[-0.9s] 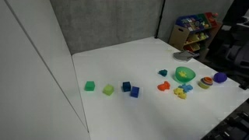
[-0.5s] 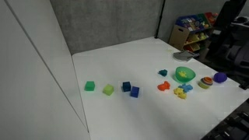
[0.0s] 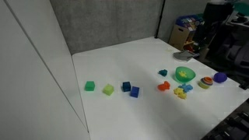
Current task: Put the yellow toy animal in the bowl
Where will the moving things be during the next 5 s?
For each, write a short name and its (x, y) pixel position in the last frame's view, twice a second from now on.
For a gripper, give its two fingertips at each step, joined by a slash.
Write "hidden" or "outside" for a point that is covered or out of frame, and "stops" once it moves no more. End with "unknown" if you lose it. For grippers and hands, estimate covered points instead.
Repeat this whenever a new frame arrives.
yellow toy animal: (180, 93) (180, 93) (180, 93) (180, 93) (180, 93) (180, 93) (179, 93) (180, 80) (184, 73) (188, 76) (188, 76)
gripper: (207, 44)/(196, 50) (199, 59)/(187, 63) (196, 73)/(184, 77) (194, 85)/(183, 89) (190, 90)/(179, 93) (188, 94)/(178, 97) (184, 94)/(178, 96) (185, 82)/(179, 83) (192, 68)/(185, 70) (196, 61)/(185, 64) (199, 54)/(187, 58)

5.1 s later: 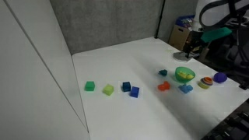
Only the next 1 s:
gripper: (200, 53)/(188, 57) (210, 47)/(198, 52) (231, 36)/(217, 41)

